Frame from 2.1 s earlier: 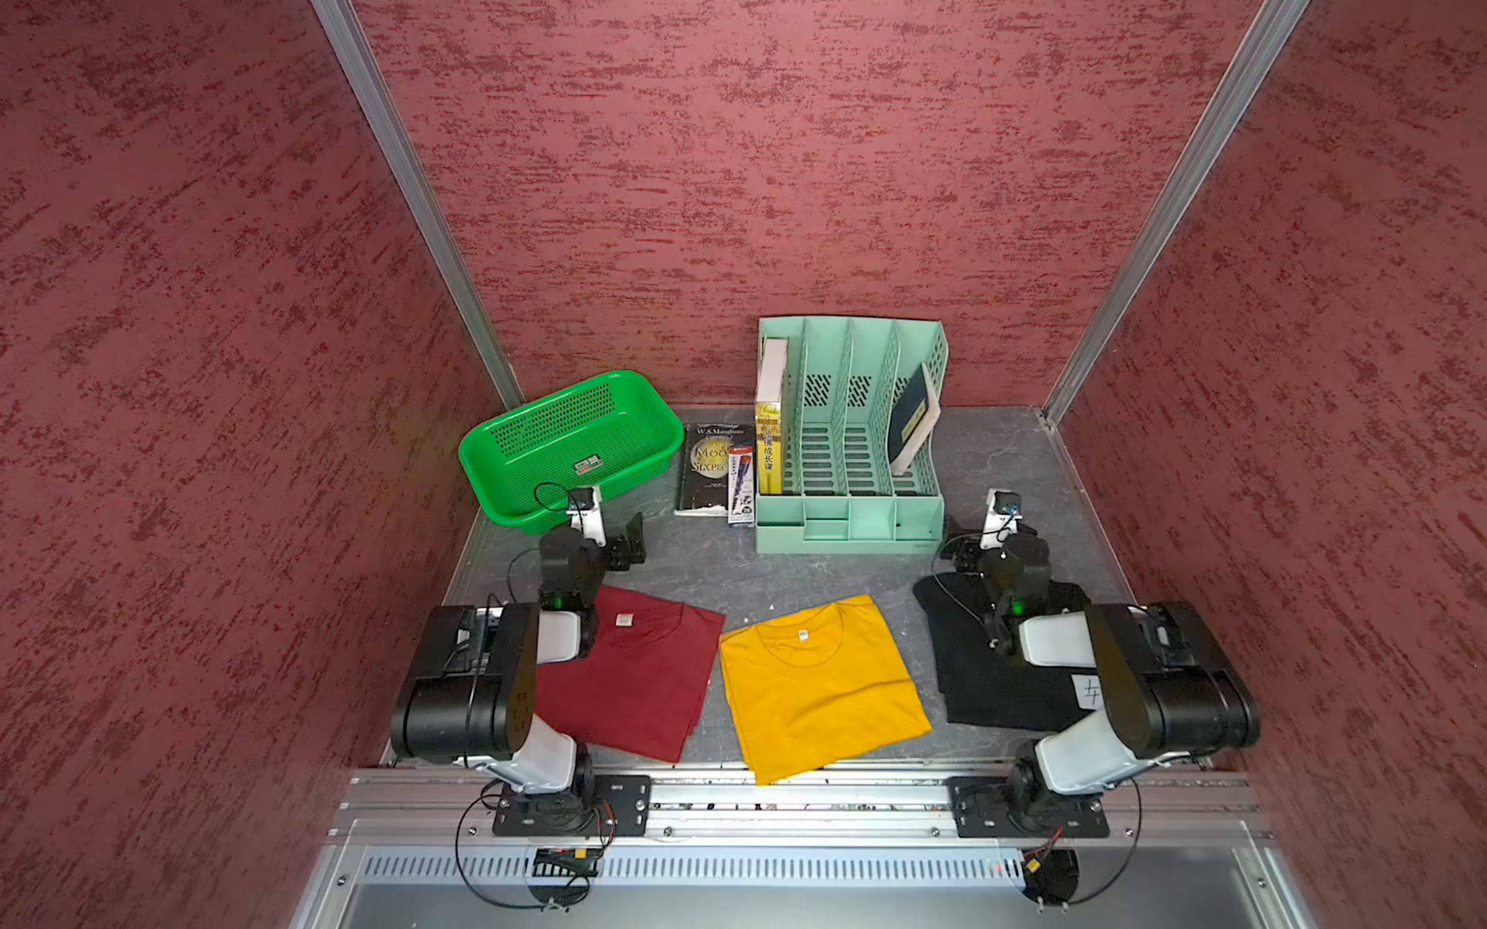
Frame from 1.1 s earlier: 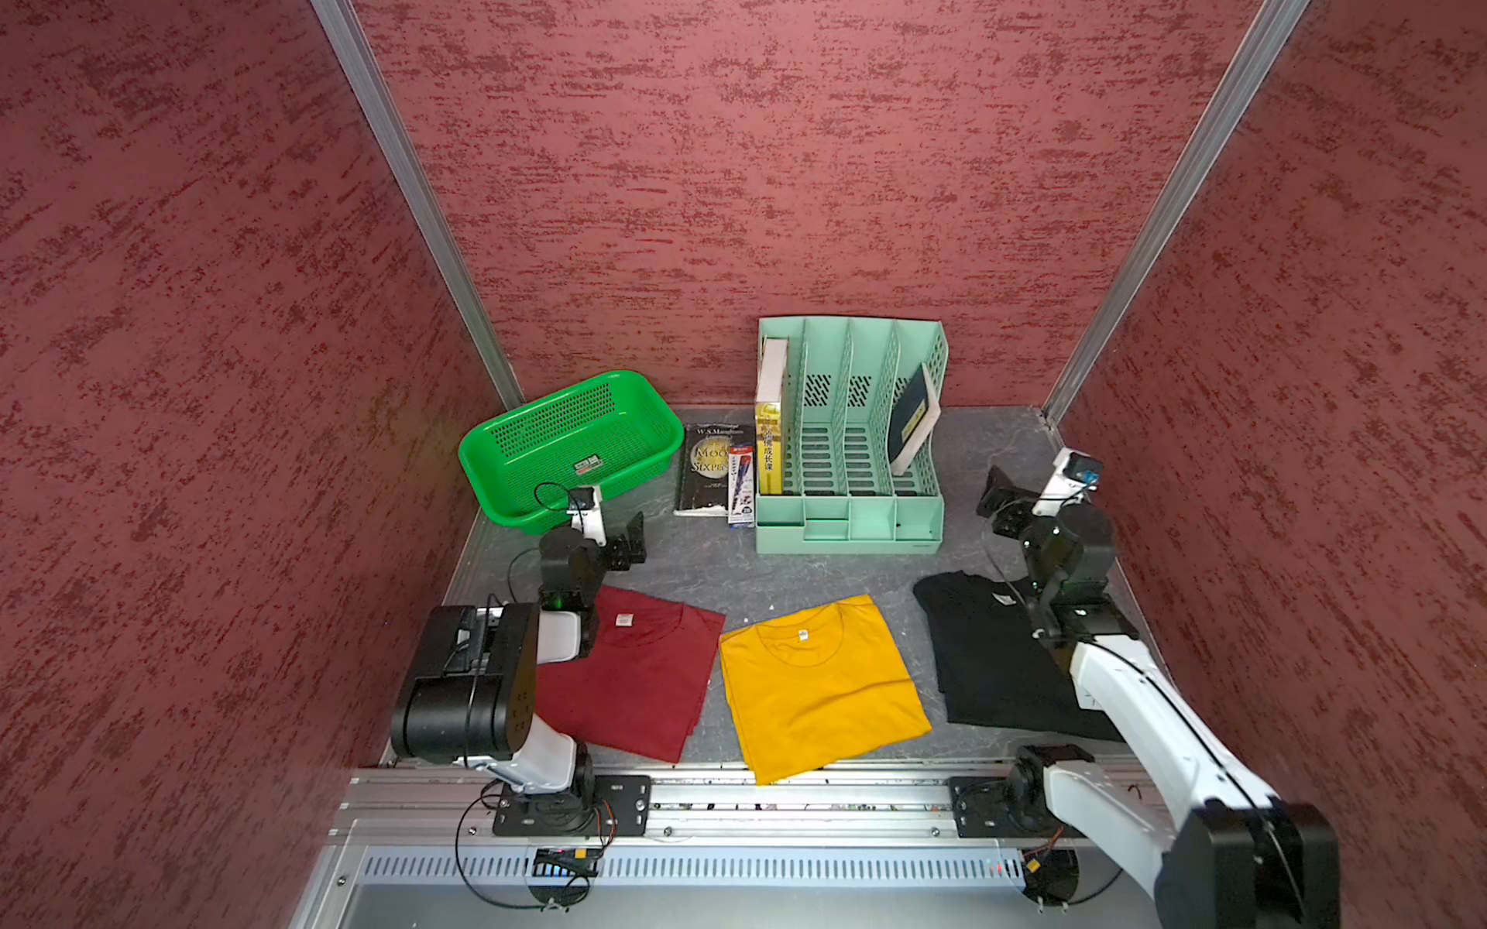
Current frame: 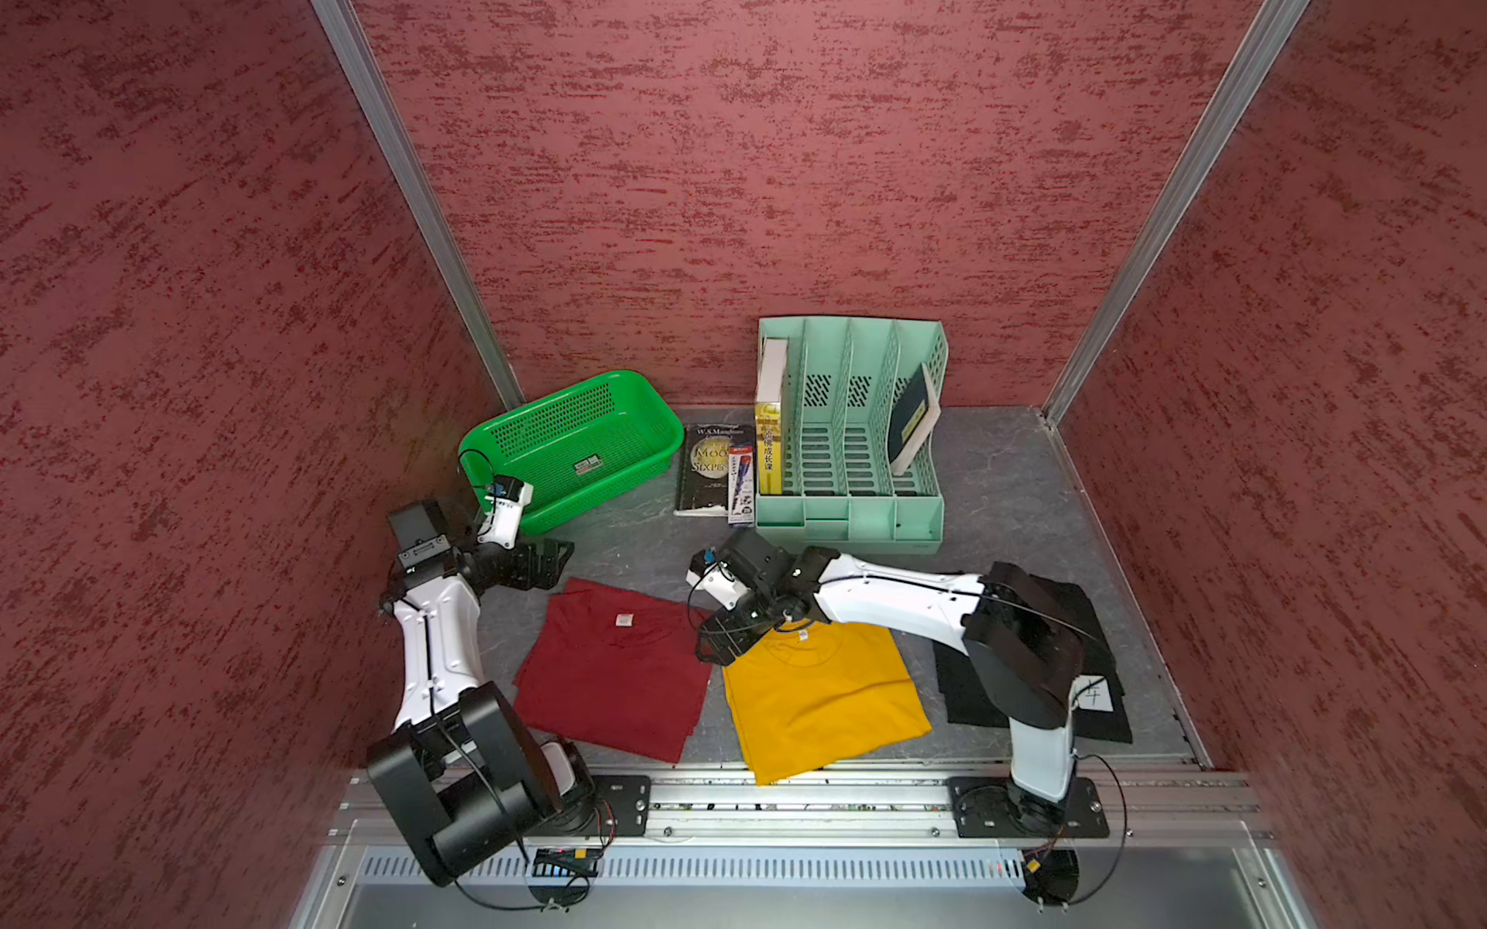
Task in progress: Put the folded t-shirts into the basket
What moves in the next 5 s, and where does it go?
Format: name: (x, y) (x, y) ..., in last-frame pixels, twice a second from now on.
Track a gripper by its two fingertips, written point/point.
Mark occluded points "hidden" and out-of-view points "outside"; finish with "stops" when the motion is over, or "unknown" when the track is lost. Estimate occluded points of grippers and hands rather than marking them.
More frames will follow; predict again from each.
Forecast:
green plastic basket: (572, 446) (572, 446) (572, 446) (572, 446) (570, 437) (572, 441) (571, 444) (570, 464) (573, 501) (574, 515) (574, 518)
red folded t-shirt: (620, 669) (620, 669) (619, 669) (611, 667) (614, 662) (618, 660) (618, 660) (622, 661) (649, 669) (678, 667) (699, 662)
robot's left gripper: (519, 535)/(572, 547) (530, 545)/(578, 568) (579, 559)/(612, 601) (579, 473)/(615, 511) (596, 486)/(624, 511) (573, 425)/(610, 457) (587, 468)/(610, 489) (608, 501)/(614, 507) (620, 536)/(632, 549) (667, 502)/(682, 557) (702, 532)/(682, 587)
robot's right gripper: (698, 656)/(728, 630) (695, 639)/(725, 612) (710, 632)/(713, 629) (687, 615)/(688, 612) (681, 609)/(683, 606) (677, 611)/(678, 609) (675, 612)/(677, 610) (674, 615)/(676, 613) (685, 626)/(687, 623) (720, 625)/(722, 622) (751, 623)/(753, 620)

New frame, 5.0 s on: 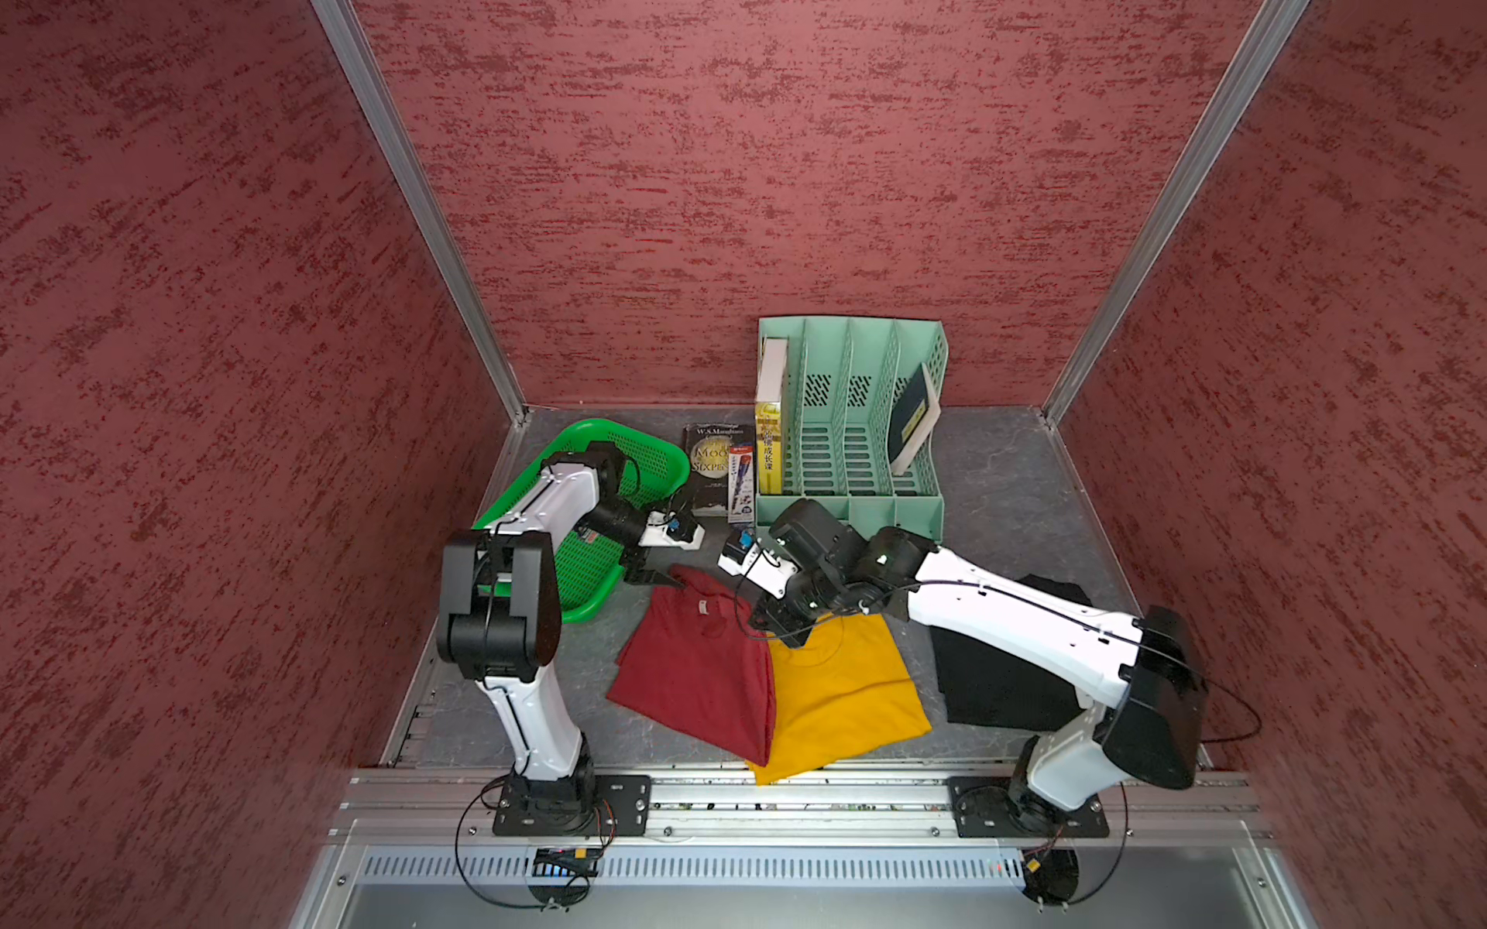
red folded t-shirt: (699, 662) (706, 662) (717, 648) (712, 611) (652, 570) (600, 544) (585, 545) stops
robot's left gripper: (702, 532)/(682, 587) (702, 564)/(676, 612) (687, 580)/(685, 583) (654, 565)/(653, 570) (587, 577)/(589, 582) (534, 566)/(537, 569) (501, 562)/(504, 565) (509, 555)/(512, 558) (513, 563)/(517, 565) (506, 550)/(520, 558) (542, 494)/(565, 511)
robot's right gripper: (751, 623)/(753, 620) (749, 616)/(750, 612) (759, 601)/(761, 597) (762, 550)/(765, 546) (706, 489)/(709, 485) (647, 435)/(649, 432) (623, 449)/(625, 446) (621, 451)/(623, 448) (617, 464)/(625, 451) (614, 474)/(636, 444) (638, 450)/(669, 419)

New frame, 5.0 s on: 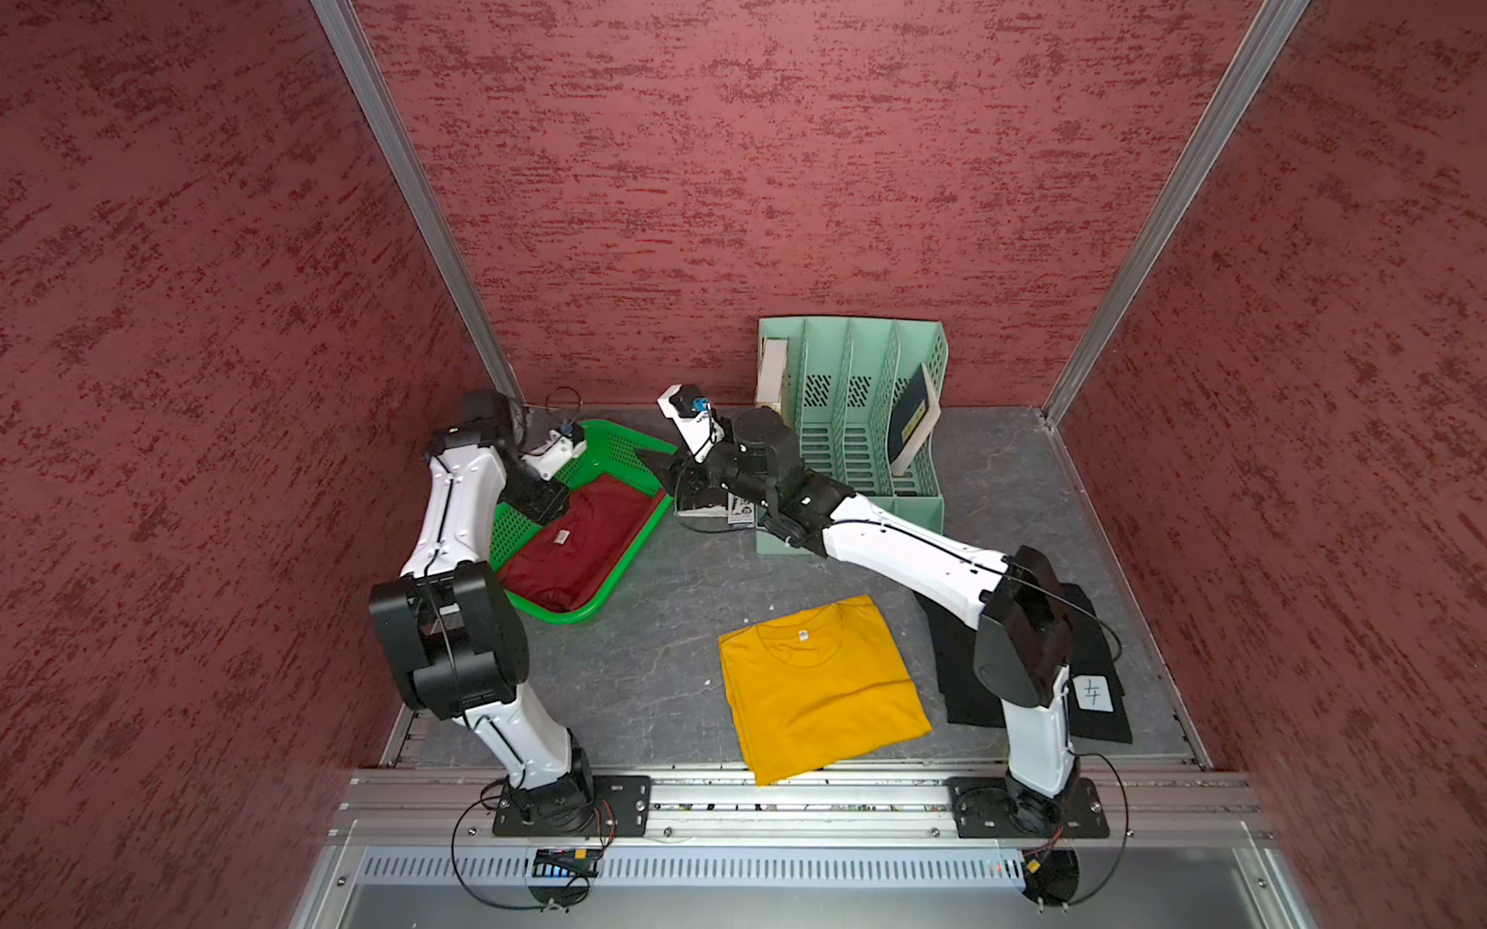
green plastic basket: (574, 518) (574, 518) (574, 518) (574, 518) (574, 518) (564, 511) (560, 510) (560, 515) (569, 534) (595, 567) (629, 580)
red folded t-shirt: (579, 543) (579, 543) (579, 543) (579, 543) (579, 543) (569, 535) (565, 533) (565, 535) (573, 553) (599, 585) (631, 600)
robot's left gripper: (542, 494)/(565, 511) (582, 511)/(600, 524) (571, 501)/(584, 515) (564, 487)/(575, 505) (576, 493)/(592, 511) (552, 545)/(569, 561) (556, 534)/(572, 553) (607, 557)/(622, 574) (618, 581)/(631, 595) (632, 625)/(642, 643) (673, 626)/(683, 652)
robot's right gripper: (638, 450)/(669, 419) (692, 510)/(722, 485) (710, 538)/(741, 512) (714, 547)/(745, 521) (719, 557)/(750, 530) (721, 567)/(751, 538) (723, 572)/(755, 543) (757, 654)/(790, 636) (779, 674)/(813, 663) (787, 683)/(822, 673) (809, 664)/(847, 659)

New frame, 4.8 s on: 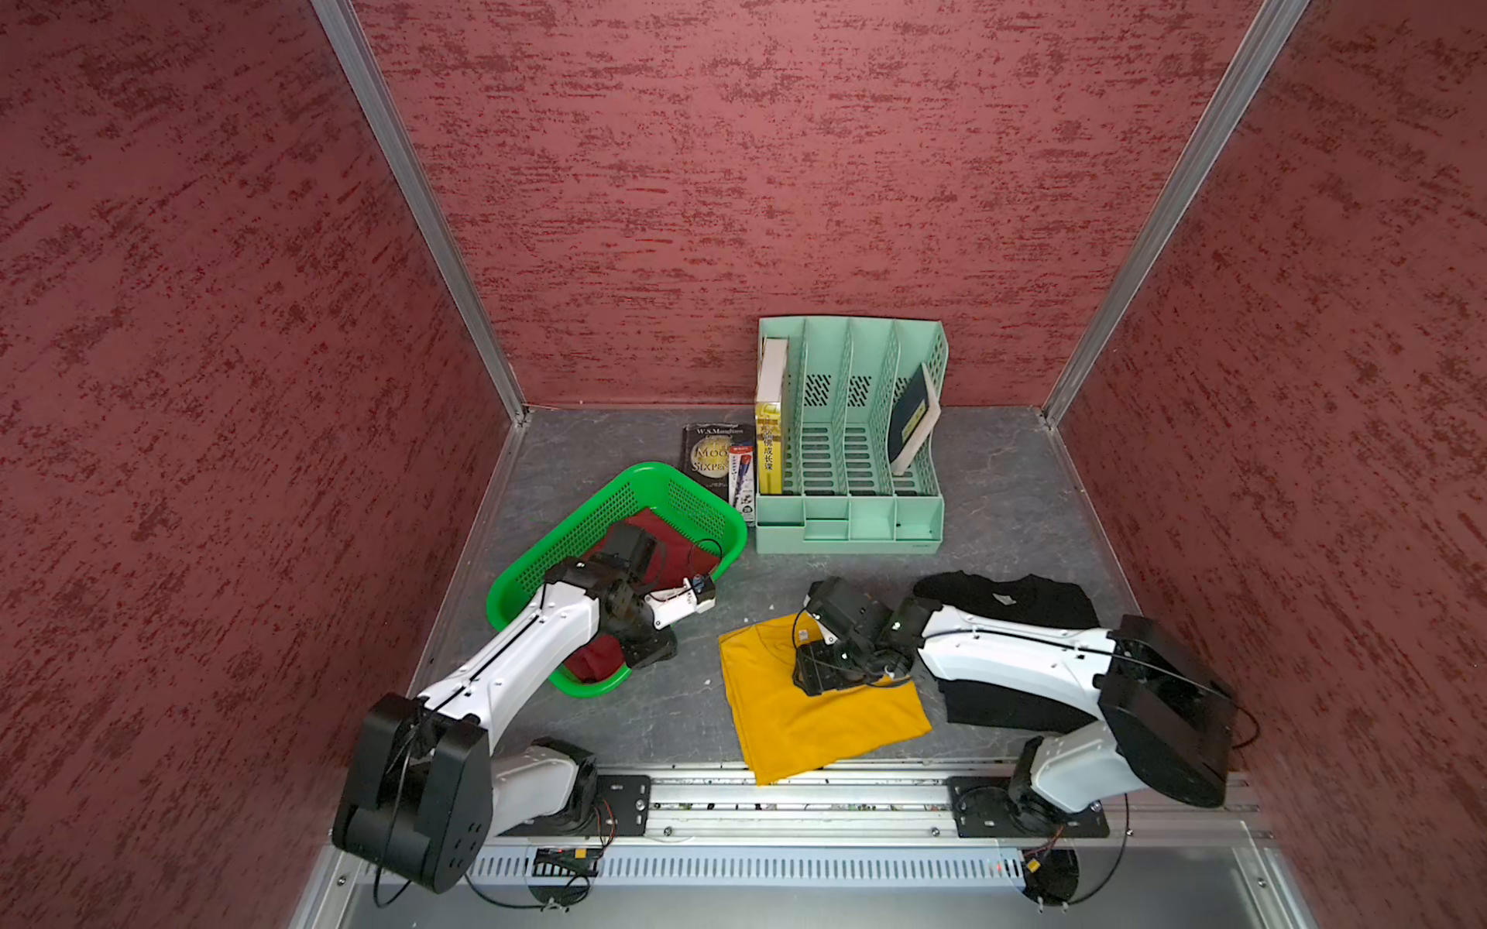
green plastic basket: (618, 576) (651, 588) (647, 597) (644, 599) (638, 599) stops
red folded t-shirt: (623, 595) (646, 611) (644, 622) (644, 625) (639, 623) stops
yellow folded t-shirt: (820, 687) (820, 687) (820, 687) (817, 689) (839, 680) (855, 673) stops
robot's left gripper: (663, 632)/(673, 656) (697, 588)/(709, 620) (693, 604)/(704, 635) (736, 534)/(767, 574) (775, 588)/(800, 634) (775, 588)/(799, 625) (764, 605)/(783, 635) (776, 621)/(777, 624) (794, 631)/(795, 634) (803, 635)/(804, 639) (784, 622)/(784, 626)
robot's right gripper: (796, 681)/(832, 673) (838, 635)/(885, 640) (845, 627)/(894, 636) (816, 668)/(852, 678) (849, 648)/(882, 663) (880, 614)/(920, 631) (890, 599)/(932, 620) (886, 582)/(928, 611) (868, 581)/(907, 613) (855, 583)/(885, 609) (870, 583)/(871, 585)

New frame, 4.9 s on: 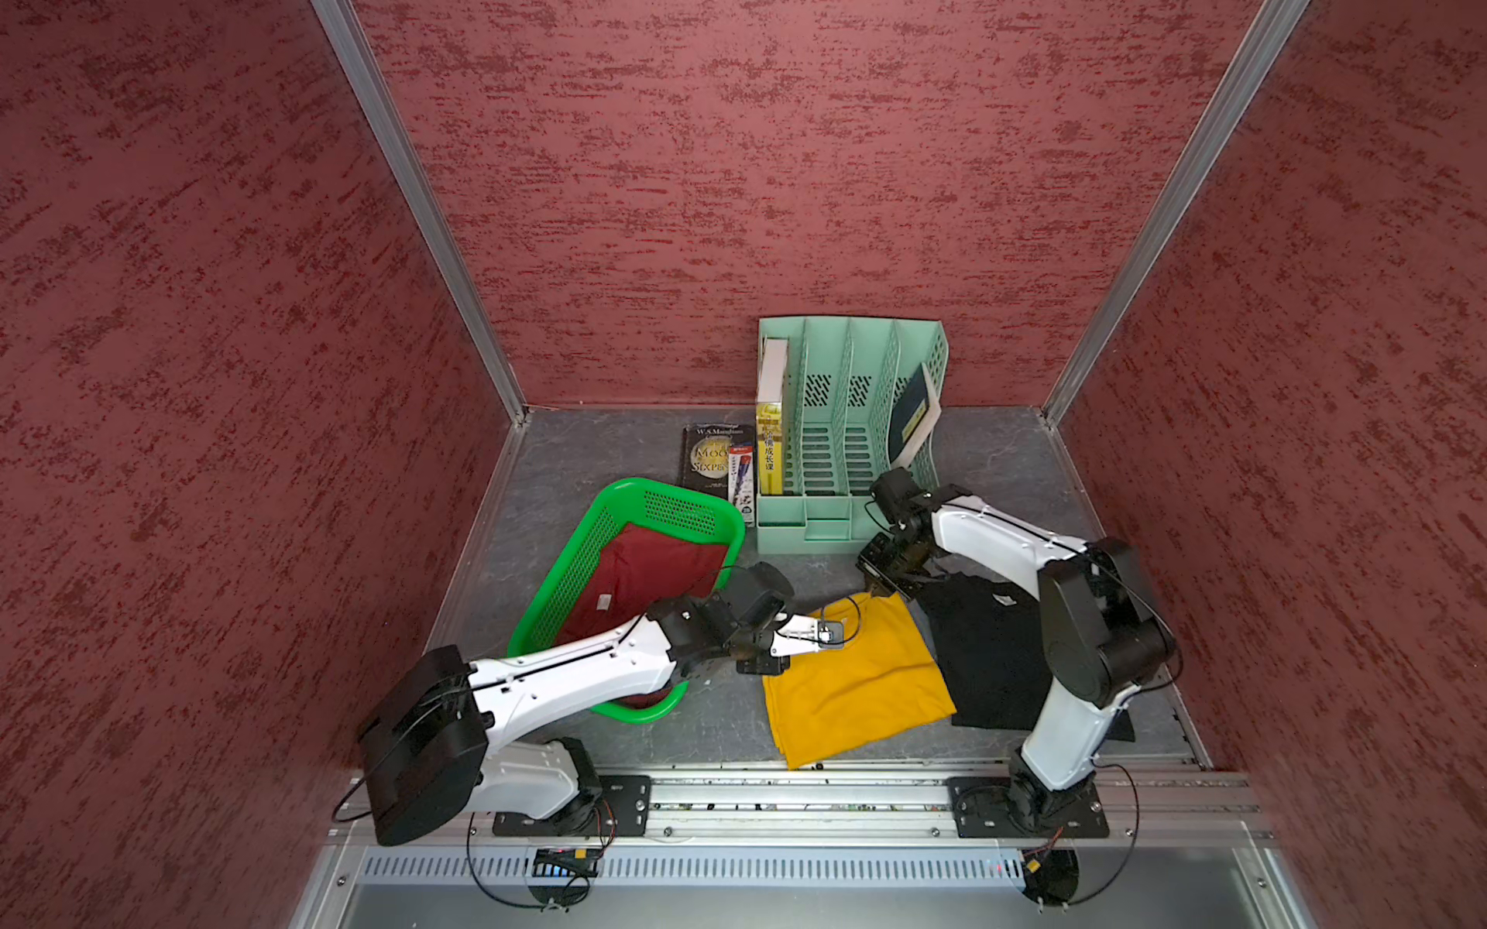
yellow folded t-shirt: (857, 678) (815, 648) (744, 613) (697, 601) (670, 615) (639, 620) stops
black folded t-shirt: (1025, 655) (1025, 655) (1025, 655) (1025, 655) (1025, 655) (1025, 655) (1025, 655) (1025, 655) (1025, 655) (960, 658) (883, 664)
robot's left gripper: (792, 627)/(792, 631) (753, 609)/(754, 613) (712, 621)/(713, 626) (620, 606)/(623, 609) (577, 632)/(580, 634) (573, 645)/(576, 647) (542, 630)/(574, 644) (595, 566)/(643, 608) (700, 536)/(738, 584) (718, 544)/(749, 589) (738, 577)/(756, 623)
robot's right gripper: (869, 592)/(871, 593) (856, 562)/(857, 564) (773, 504)/(775, 506) (690, 500)/(692, 501) (647, 517)/(649, 518) (630, 527)/(632, 529) (612, 520)/(630, 530) (710, 528)/(734, 529) (904, 584)/(936, 601) (898, 607)/(927, 624) (770, 675)/(795, 688)

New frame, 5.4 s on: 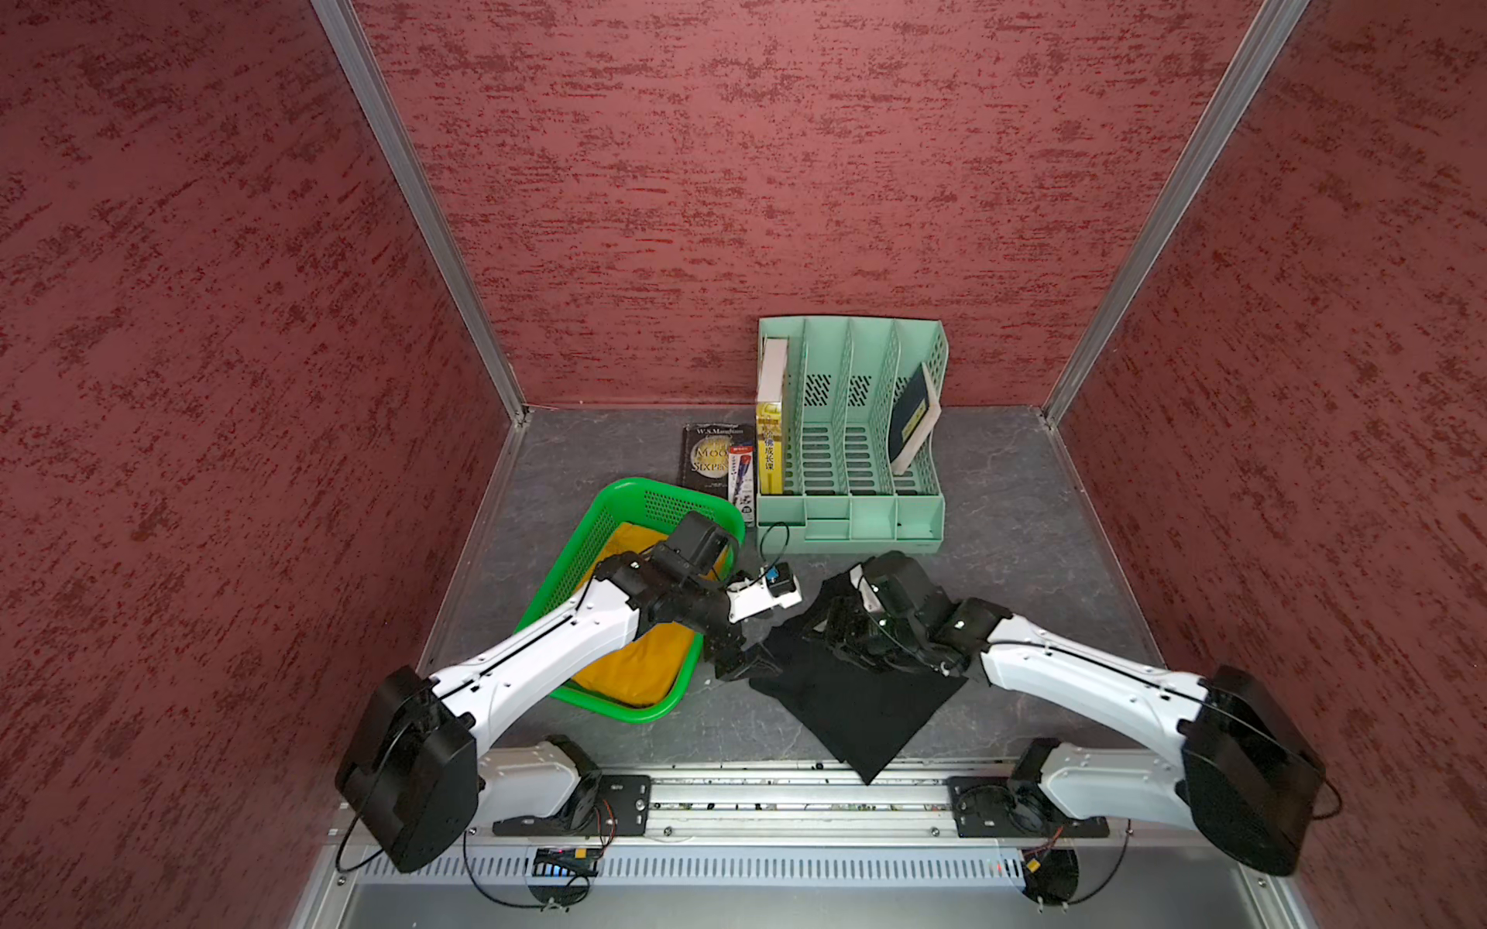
black folded t-shirt: (864, 671) (876, 664) (907, 668) (920, 675) (928, 682) (930, 689) (926, 694) (923, 700) (893, 674) (877, 668) (866, 670)
robot's left gripper: (770, 616)/(778, 670) (789, 637)/(794, 694) (812, 630)/(832, 677) (818, 634)/(847, 665) (846, 662)/(847, 663) (855, 674)/(855, 677) (862, 678)/(861, 682) (854, 671)/(854, 675) (828, 647)/(828, 651) (812, 645)/(812, 649) (795, 646)/(795, 650)
robot's right gripper: (804, 634)/(833, 651) (883, 632)/(903, 653) (931, 633)/(956, 657) (931, 612)/(962, 638) (940, 591)/(984, 625) (912, 590)/(957, 621) (867, 586)/(916, 607) (895, 610)/(904, 613) (898, 576)/(900, 578) (883, 575)/(889, 578) (871, 586)/(908, 605)

